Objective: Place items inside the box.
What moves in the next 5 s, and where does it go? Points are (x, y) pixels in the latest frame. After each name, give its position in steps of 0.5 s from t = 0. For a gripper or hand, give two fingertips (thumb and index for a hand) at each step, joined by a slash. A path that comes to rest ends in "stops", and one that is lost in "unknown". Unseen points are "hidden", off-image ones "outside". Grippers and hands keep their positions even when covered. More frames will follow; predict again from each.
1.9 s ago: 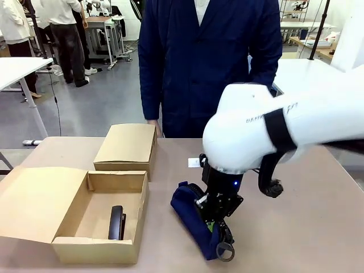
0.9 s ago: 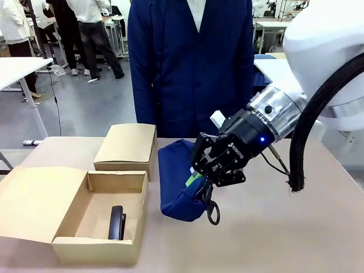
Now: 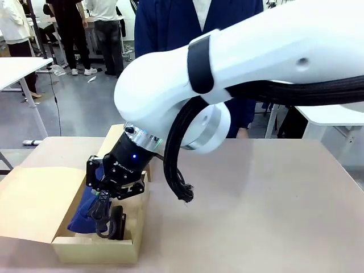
navy blue zippered pencil case: (92, 201) (94, 202) (92, 205) (95, 211) (94, 212) (96, 212) stops
human hand on the right: (234, 145)/(239, 154) (243, 144)/(248, 154) (247, 144)/(251, 154) (245, 145)/(250, 154) (244, 145)/(249, 154) (242, 144)/(246, 153) (240, 143)/(245, 152) stops
robot's right gripper: (99, 206)/(96, 204) (101, 207)/(98, 206) (95, 207)/(93, 206) (94, 221)/(92, 220) (96, 219)/(90, 217) (101, 222)/(85, 217) (109, 221)/(76, 210) (108, 219)/(73, 206) (170, 211)/(138, 190) (212, 222)/(189, 195) (228, 177)/(211, 148)

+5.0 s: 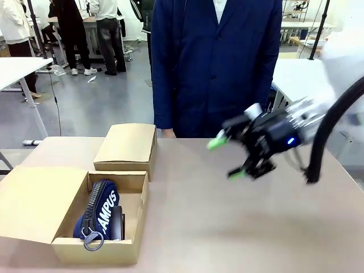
human hand on the right: (239, 142)/(243, 151) (241, 143)/(245, 152) (243, 144)/(247, 154) (245, 146)/(250, 155) (246, 146)/(251, 155) (246, 146)/(251, 155) (246, 146)/(250, 155) (245, 146)/(250, 155) (245, 146)/(249, 155) stops
robot's left gripper: outside outside outside outside outside outside outside outside outside outside outside/(7, 189)
robot's right gripper: (228, 177)/(211, 148) (323, 117)/(326, 79) outside outside stops

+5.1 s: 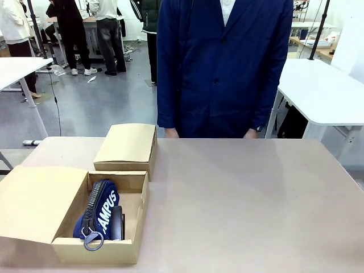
cardboard box with hinged lid: (78, 214) (81, 210) (83, 206) (88, 204) (100, 207) (101, 209) (102, 211) (102, 211) (102, 212) (103, 216) (103, 216)
human hand on the left: (179, 144)/(174, 154) (183, 145)/(177, 154) (186, 145)/(181, 154) (189, 145)/(184, 154) (190, 144)/(185, 153) (187, 144)/(182, 153) (185, 145)/(180, 154) (185, 146)/(180, 155) stops
human hand on the right: (242, 145)/(247, 154) (246, 145)/(250, 155) (249, 146)/(254, 155) (252, 146)/(257, 155) (253, 145)/(257, 154) (250, 145)/(254, 154) stops
robot's left gripper: (3, 211)/(13, 193) (4, 208)/(24, 189) outside/(27, 177) (40, 186)/(64, 166) (55, 181)/(76, 164) (78, 170)/(91, 156) (103, 180)/(110, 161) (103, 182)/(110, 159) (101, 183)/(110, 158) (104, 197)/(113, 173) (110, 197)/(119, 172)

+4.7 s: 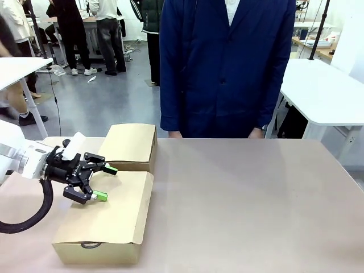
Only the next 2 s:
robot's left gripper: (108, 197)/(117, 173) (107, 195)/(114, 171) (54, 154)/(62, 147) (16, 158)/(23, 166) (24, 158)/(27, 162)

